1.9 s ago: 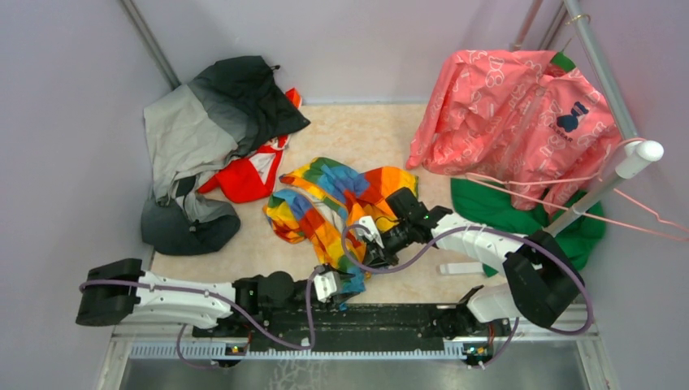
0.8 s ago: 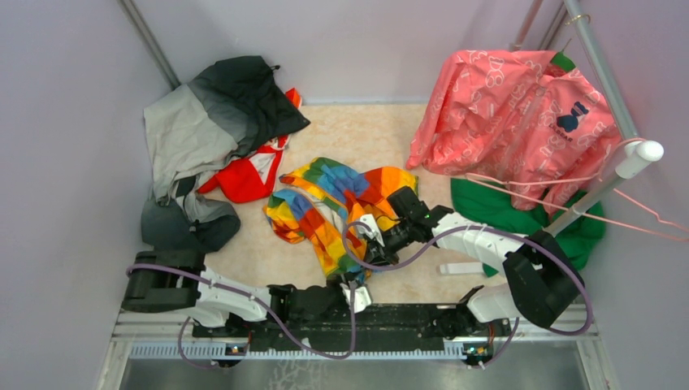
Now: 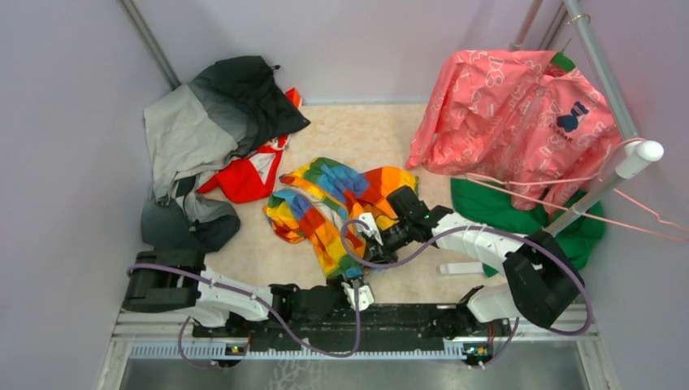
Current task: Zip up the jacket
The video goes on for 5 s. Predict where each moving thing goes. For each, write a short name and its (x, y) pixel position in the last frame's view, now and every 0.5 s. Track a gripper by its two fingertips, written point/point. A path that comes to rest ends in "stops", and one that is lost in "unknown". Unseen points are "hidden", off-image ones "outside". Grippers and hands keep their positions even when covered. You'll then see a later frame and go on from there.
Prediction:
robot's left gripper: (363, 277)/(363, 277) (362, 281)/(362, 281) (361, 283)/(361, 283) (356, 284)/(356, 284) (361, 287)/(361, 287) (356, 286)/(359, 300) (341, 262)/(349, 274) (343, 277)/(352, 288) (356, 287)/(363, 307) (353, 279)/(359, 291) (351, 278)/(357, 291)
robot's right gripper: (360, 267)/(360, 267) (360, 268)/(360, 267) (358, 269)/(358, 269) (354, 270)/(354, 269) (357, 266)/(357, 266) (367, 274)/(364, 268) (376, 286)/(368, 275) (379, 289)/(370, 276) (374, 283)/(367, 273) (370, 279)/(370, 278) (368, 277)/(368, 277)

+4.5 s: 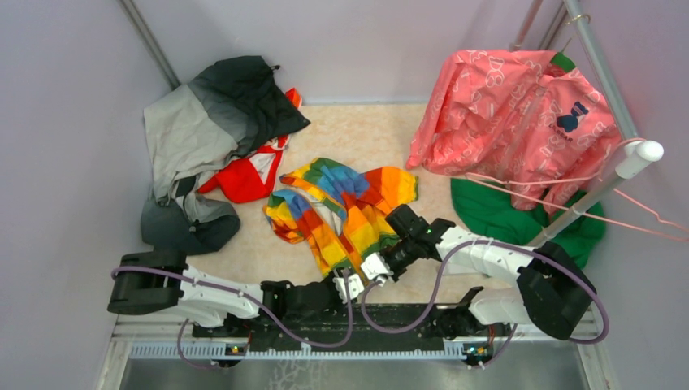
robot's left gripper: (353, 278)/(359, 290) (351, 278)/(357, 292) (353, 281)/(355, 287) (350, 282)/(353, 290) (351, 285)/(351, 285) (353, 286)/(353, 286) (354, 287)/(354, 287) (346, 288)/(346, 288) (346, 295)/(346, 295) (342, 293)/(349, 311) (341, 287)/(349, 302)
robot's right gripper: (370, 279)/(370, 278) (368, 277)/(368, 277) (367, 278)/(367, 277) (367, 278)/(367, 277) (369, 280)/(366, 275) (369, 285)/(364, 277) (362, 275)/(362, 275) (353, 273)/(353, 273) (354, 277)/(354, 277) (363, 282)/(362, 281) (379, 301)/(368, 291)

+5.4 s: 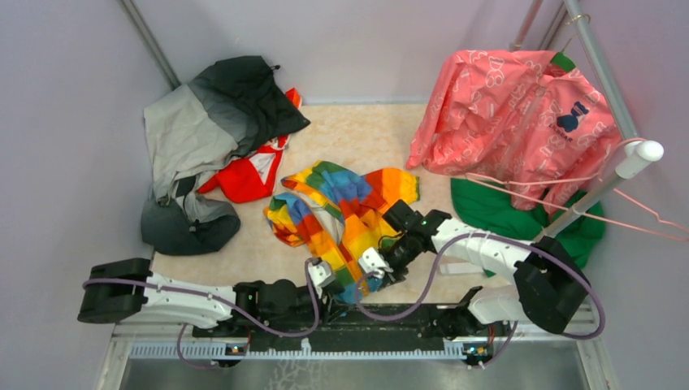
robot's left gripper: (345, 291)/(352, 305) (349, 296)/(353, 306) (348, 299)/(352, 308) (345, 293)/(352, 305) (333, 284)/(345, 291) stops
robot's right gripper: (376, 290)/(369, 280) (359, 286)/(356, 280) (361, 293)/(358, 286) (359, 293)/(359, 292) (360, 293)/(359, 291) (360, 296)/(358, 294) (360, 296)/(358, 293) (360, 299)/(357, 295) (359, 297)/(357, 294) (358, 288)/(357, 285) (359, 299)/(356, 294)

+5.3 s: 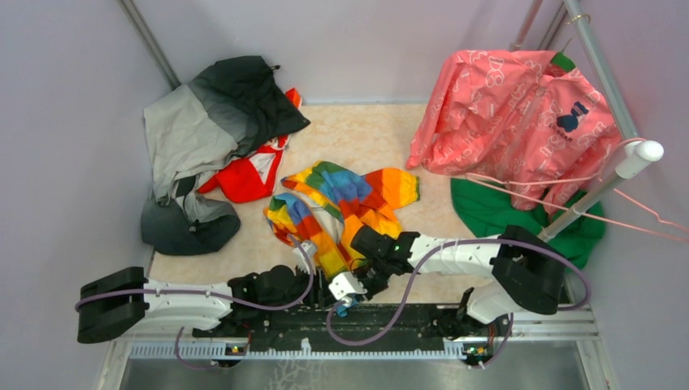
robot's left gripper: (335, 289)/(344, 294) (335, 290)/(344, 294) (335, 289)/(344, 294) (338, 287)/(344, 297) (353, 297)/(358, 314) (365, 290)/(368, 299) (354, 291)/(358, 303) (361, 292)/(364, 302) (359, 292)/(361, 299) (362, 294)/(362, 294) (362, 294)/(362, 294)
robot's right gripper: (361, 298)/(357, 293) (359, 298)/(357, 294) (361, 297)/(360, 295) (371, 296)/(363, 287) (377, 293)/(370, 286) (379, 293)/(374, 288) (377, 289)/(372, 283) stops

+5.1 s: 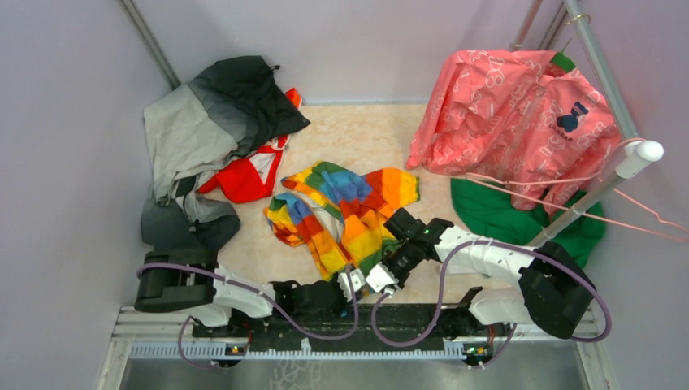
robot's left gripper: (362, 293)/(362, 293) (362, 292)/(362, 293) (360, 289)/(363, 295) (364, 289)/(364, 289) (360, 288)/(361, 291) (361, 287)/(365, 292) (364, 286)/(365, 287) (358, 288)/(362, 293) (349, 286)/(354, 293) (335, 289)/(341, 293) (334, 287)/(340, 291)
robot's right gripper: (377, 288)/(372, 283) (376, 288)/(372, 283) (376, 288)/(372, 283) (377, 289)/(372, 284) (377, 289)/(373, 284) (378, 289)/(373, 285) (378, 289)/(373, 285) (377, 289)/(374, 285) (373, 296)/(370, 294) (362, 298)/(359, 295) (360, 293)/(357, 290)

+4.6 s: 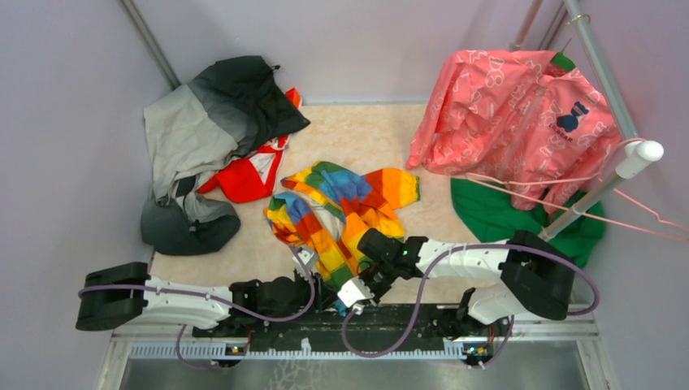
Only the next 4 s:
robot's left gripper: (334, 289)/(341, 293) (334, 287)/(340, 291) (334, 286)/(340, 291) (333, 287)/(339, 291) (336, 287)/(342, 293) (343, 294)/(346, 297) (350, 292)/(352, 295) (350, 286)/(353, 291) (335, 285)/(344, 292)
robot's right gripper: (361, 298)/(359, 295) (360, 293)/(357, 290) (359, 294)/(356, 290) (358, 294)/(356, 292) (359, 293)/(358, 292) (360, 291)/(359, 289) (360, 290)/(359, 288) (366, 287)/(363, 282) (379, 291)/(367, 276)

